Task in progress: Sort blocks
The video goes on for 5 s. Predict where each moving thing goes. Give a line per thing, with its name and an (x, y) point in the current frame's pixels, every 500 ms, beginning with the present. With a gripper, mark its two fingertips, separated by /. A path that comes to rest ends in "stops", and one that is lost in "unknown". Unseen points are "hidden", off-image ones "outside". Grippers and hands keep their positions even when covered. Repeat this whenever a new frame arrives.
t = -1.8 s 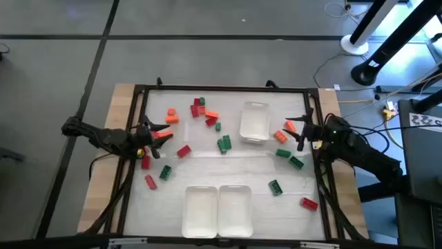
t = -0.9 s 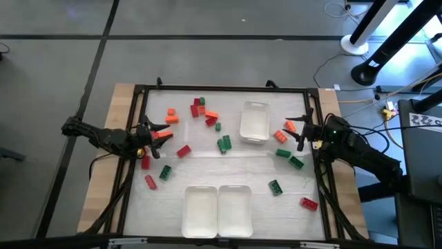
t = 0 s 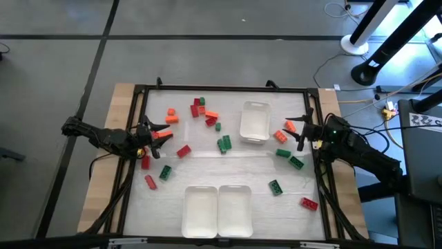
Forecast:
orange brick: (290, 127) (290, 127) hidden hidden (293, 128) (292, 121) (291, 112) (263, 105) (257, 112) (253, 118) (254, 118)
robot's left gripper: (170, 126)/(173, 134) (170, 126)/(173, 134) (170, 126)/(173, 134) (170, 126)/(173, 134) (170, 126)/(173, 134) (170, 126)/(173, 134) (170, 126)/(173, 134) (170, 127)/(173, 134) (176, 138)/(176, 146) (183, 145)/(183, 153) (181, 150)/(184, 157)
robot's right gripper: (283, 129)/(285, 119) (282, 120)/(286, 111) (286, 122)/(291, 114) (289, 125)/(295, 118) (290, 126)/(296, 120) (289, 125)/(292, 122) (284, 113)/(286, 110) (258, 108)/(259, 104) (251, 110)/(251, 106) stops

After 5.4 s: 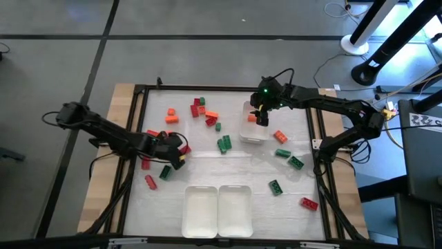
red brick: (184, 151) (186, 151) (186, 151) (186, 151) (186, 151) (186, 151) (189, 150) (192, 175) (194, 207) (194, 226) (194, 226)
robot's left gripper: (180, 146)/(184, 153) (182, 147)/(186, 154) (182, 149)/(186, 155) (181, 148)/(187, 154) (183, 150)/(188, 157) (183, 151)/(188, 157) (187, 150)/(190, 154) (192, 178)/(191, 183) (196, 196)/(193, 204) stops
robot's right gripper: (251, 112)/(252, 103) (251, 112)/(252, 103) (251, 112)/(252, 103) (251, 112)/(252, 103) (251, 112)/(252, 103) (249, 115)/(250, 106) (239, 132)/(238, 122) (227, 141)/(228, 131) (221, 143)/(223, 134) (221, 148)/(224, 139) (221, 148)/(225, 140)

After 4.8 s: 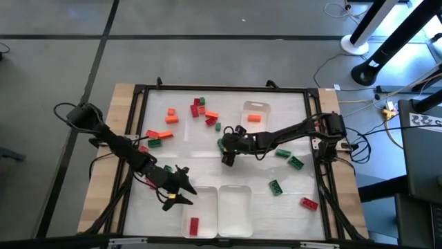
robot's left gripper: (196, 195)/(193, 204) (196, 195)/(192, 204) (194, 194)/(191, 203) (195, 194)/(191, 203) (195, 194)/(191, 203) (195, 194)/(191, 203) (199, 185)/(196, 194) (208, 160)/(207, 169) (213, 140)/(213, 148) (223, 144)/(222, 153) (221, 142)/(220, 150)
robot's right gripper: (221, 148)/(225, 140) (220, 147)/(224, 139) (220, 146)/(225, 139) (220, 148)/(225, 141) (221, 148)/(224, 143) (218, 149)/(220, 144) (232, 144)/(233, 139) (241, 133)/(242, 128) (241, 131)/(242, 126) (246, 140)/(246, 135) (251, 153)/(250, 148)

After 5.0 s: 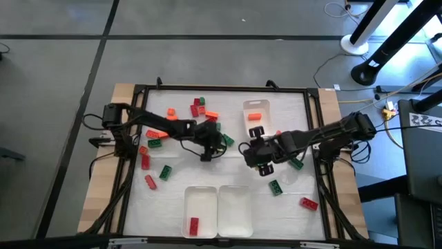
green brick: (219, 148) (219, 148) (218, 149) (218, 147) (212, 172) (206, 196) (230, 199) (232, 199) (234, 199) (238, 199) (238, 201)
robot's left gripper: (221, 142)/(220, 150) (218, 143)/(217, 148) (217, 147)/(217, 152) (217, 147)/(217, 153) (206, 173)/(204, 179) (208, 193)/(204, 200) (231, 196)/(227, 204) (232, 195)/(230, 203) (233, 192)/(230, 201) (233, 189)/(229, 201) (230, 189)/(226, 200)
robot's right gripper: (251, 153)/(250, 148) (260, 158)/(259, 153) (282, 149)/(281, 143) (288, 153)/(288, 147) (287, 154)/(287, 145) (285, 155)/(285, 143) (285, 156)/(285, 145) stops

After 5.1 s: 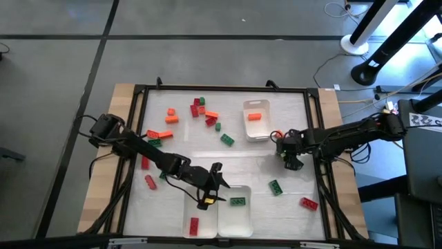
green brick: (282, 154) (278, 153) (265, 159) (251, 178) (239, 202) (227, 225) stops
green brick: (165, 172) (165, 172) hidden hidden hidden hidden hidden hidden hidden (202, 173) (224, 194)
robot's left gripper: (230, 188)/(226, 199) (198, 171)/(198, 182) (168, 166)/(173, 175) (162, 166)/(168, 174) (161, 166)/(168, 174) (163, 166)/(171, 173) (163, 168)/(171, 174) (168, 171)/(172, 174) (177, 171)/(181, 174) (207, 171)/(208, 175) (229, 193)/(228, 199)
robot's right gripper: (285, 158)/(286, 148) (281, 155)/(282, 151) (267, 162)/(266, 158) (252, 182)/(250, 177) (242, 203)/(239, 197) (244, 205)/(237, 195) (251, 204)/(245, 194) (265, 176)/(261, 167) (278, 168)/(279, 160) (279, 171)/(280, 163) (280, 175)/(282, 167)

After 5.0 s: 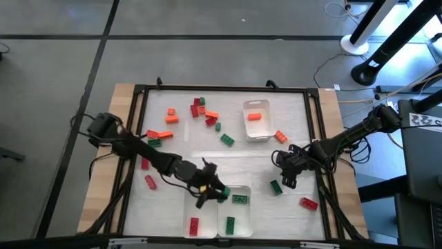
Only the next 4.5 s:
green brick: (224, 194) (231, 201) (239, 208) (242, 215) stops
green brick: (276, 187) (276, 187) (276, 187) (275, 187) (274, 187) hidden (252, 195) (244, 202) (241, 202) (239, 200)
robot's left gripper: (229, 193)/(228, 199) (235, 200)/(232, 206) (237, 189)/(234, 202) (238, 188)/(234, 201) (238, 186)/(234, 199) (215, 154)/(216, 167) (176, 128)/(180, 139) (165, 127)/(170, 137) stops
robot's right gripper: (280, 175)/(282, 167) (279, 177)/(282, 170) (278, 186)/(280, 179) (272, 189)/(275, 182) (272, 187)/(274, 181) (261, 191)/(262, 184) (249, 200)/(248, 191) (243, 209)/(241, 201) (239, 204)/(237, 196) (239, 205)/(236, 194)

